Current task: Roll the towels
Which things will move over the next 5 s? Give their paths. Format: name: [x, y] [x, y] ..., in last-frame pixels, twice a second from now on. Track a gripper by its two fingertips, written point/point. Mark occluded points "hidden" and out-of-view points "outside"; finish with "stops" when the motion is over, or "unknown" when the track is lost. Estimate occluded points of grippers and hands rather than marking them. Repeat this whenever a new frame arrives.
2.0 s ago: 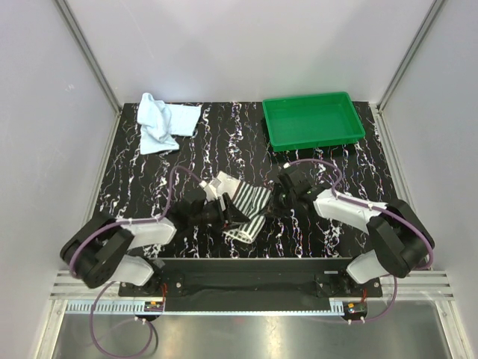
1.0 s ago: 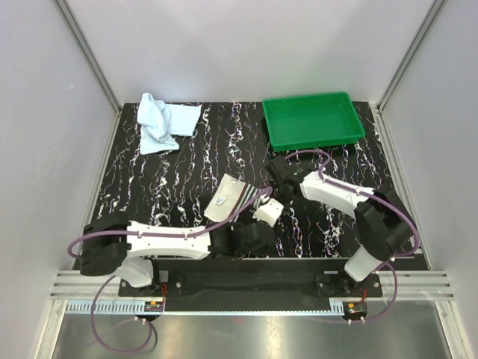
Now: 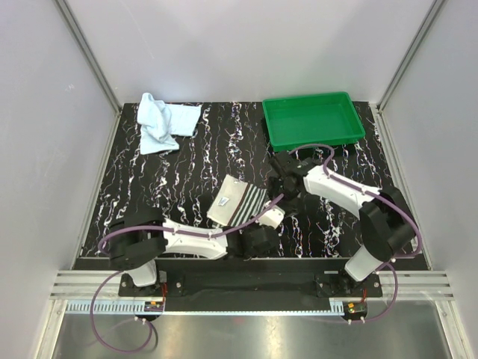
black-and-white patterned towel: [240, 207] [243, 207] [241, 206] [242, 209] [238, 209] [240, 208] [240, 208] [242, 207] [244, 205] [247, 204] [247, 200]
left gripper: [260, 214]/[252, 218] [254, 224]/[247, 230] [251, 224]/[243, 231] [250, 227]/[242, 233] [249, 226]/[241, 233] [252, 226]/[243, 235] [256, 219]/[248, 225] [256, 213]/[248, 219] [256, 213]/[248, 219] [250, 219]/[242, 227] [246, 215]/[239, 220]
right gripper: [270, 193]/[282, 212] [290, 179]/[307, 191] [270, 199]/[287, 210] [254, 207]/[267, 217] [250, 207]/[262, 214] [256, 202]/[262, 210] [259, 197]/[267, 206] [265, 192]/[277, 204] [273, 188]/[291, 204] [280, 192]/[296, 201] [263, 197]/[281, 207]

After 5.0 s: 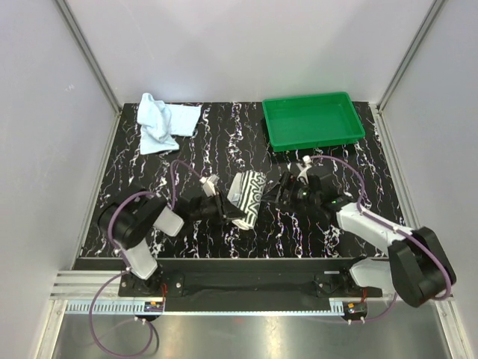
black-and-white patterned towel: [246, 200] [241, 197] [238, 195] [236, 193] [236, 180] [256, 130] [285, 93] [285, 120] stops
left gripper: [246, 215]/[239, 220] [237, 212]/[231, 217] [234, 209]/[229, 214] [234, 208]/[228, 213] [234, 203]/[225, 210] [226, 196]/[213, 207] [212, 198]/[195, 209] [209, 203]/[191, 214] stops
right gripper: [262, 197]/[279, 208] [247, 198]/[262, 208] [238, 194]/[255, 204] [235, 192]/[251, 201] [235, 180]/[250, 188] [254, 130]/[268, 138] [284, 94]/[297, 102] [284, 120]/[298, 128] [279, 121]/[296, 132] [279, 121]/[297, 133] [282, 118]/[301, 130]

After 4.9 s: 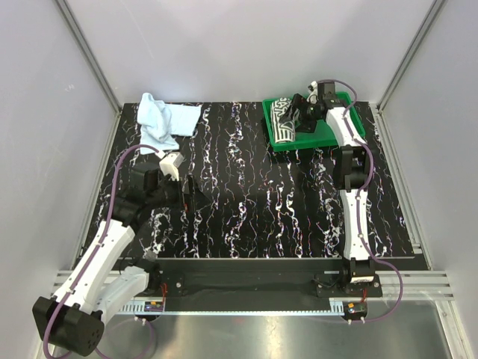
light blue towel: [164, 124] [164, 124] [164, 124] [164, 124] [164, 124] [164, 124] [174, 136] [201, 180] [209, 194] stops
left gripper: [209, 202]/[192, 213] [209, 201]/[192, 213] [199, 169]/[184, 180] [188, 139]/[175, 148] [184, 139]/[174, 146] [180, 139]/[173, 145] [191, 165]/[185, 169] [212, 229]/[196, 234] [209, 214]/[192, 223] [196, 200]/[181, 210] [194, 198]/[179, 209]
right gripper: [280, 120]/[298, 132] [289, 115]/[309, 125] [289, 136]/[308, 147] [287, 163]/[306, 174] [291, 174]/[310, 185] [294, 184]/[314, 196] [296, 186]/[316, 198] [296, 186]/[316, 197] [256, 209]/[264, 235] [217, 245]/[222, 262] [212, 271]/[230, 270]

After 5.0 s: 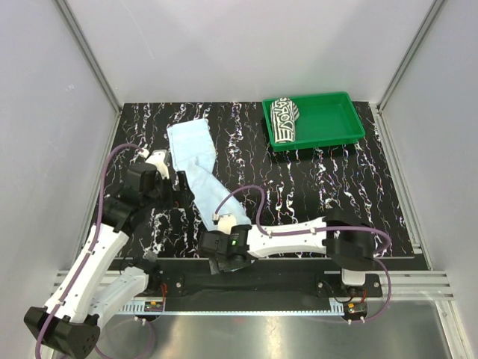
light blue towel: [209, 194] [209, 194] [217, 196] [247, 206] [260, 212] stops
left gripper: [194, 197]/[179, 209] [196, 197]/[181, 208] [198, 197]/[183, 207] [202, 187]/[187, 195] [210, 164]/[193, 169] [199, 162]/[181, 171] [197, 160]/[186, 166] [193, 157]/[186, 163] stops
right gripper: [212, 272]/[232, 271] [222, 270]/[234, 270] [243, 260]/[250, 263] [300, 229]/[307, 236] [310, 224]/[317, 232] [314, 223]/[321, 231] [315, 223]/[322, 231] [315, 224]/[321, 232] [315, 221]/[322, 229] stops

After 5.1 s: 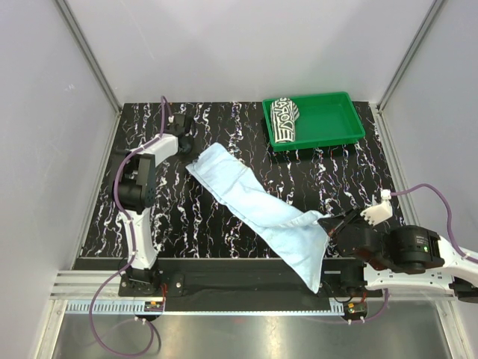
light blue towel: [262, 211] [262, 211] [260, 211] [259, 211] [259, 211] [259, 211] [260, 209] [264, 208] [290, 209] [295, 205] [319, 205]
left gripper: [196, 156]/[188, 162] [193, 154]/[184, 160] [189, 158]/[178, 164] [192, 168]/[177, 175] [194, 169]/[179, 175] [193, 168]/[180, 174] [195, 164]/[179, 170] [201, 163]/[183, 169] [238, 177]/[220, 188] [269, 197]/[245, 208] [274, 201]/[250, 214]
right gripper: [317, 219]/[324, 228] [318, 219]/[325, 228] [317, 216]/[324, 225] [317, 216]/[324, 226] [317, 217]/[324, 226] [317, 218]/[323, 227] [318, 213]/[325, 223] [320, 204]/[327, 214] [331, 174]/[337, 186] [343, 165]/[348, 177] [359, 161]/[363, 172]

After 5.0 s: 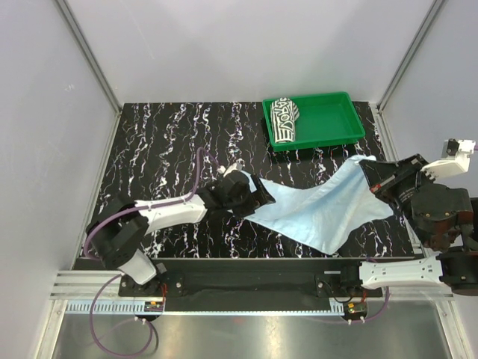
light blue towel: [321, 205] [328, 204] [335, 203] [338, 202] [339, 201] [341, 200] [337, 196] [307, 193] [277, 196] [274, 201] [272, 207]
left gripper: [275, 201]/[250, 215] [281, 205]/[257, 219] [291, 205]/[267, 219] [299, 208]/[277, 222] [305, 214]/[286, 227] [302, 216]/[290, 225] [270, 198]/[264, 207] [217, 182]/[212, 194] [184, 179]/[180, 191] [200, 179]/[194, 188] [215, 178]/[209, 186]
right gripper: [360, 161]/[364, 172] [379, 157]/[383, 167] [386, 154]/[390, 165] [389, 151]/[394, 161] [394, 146]/[398, 156] [400, 145]/[403, 155] [407, 148]/[411, 158] [395, 156]/[400, 166] [372, 165]/[377, 173] [359, 170]/[364, 175] [346, 174]/[352, 176]

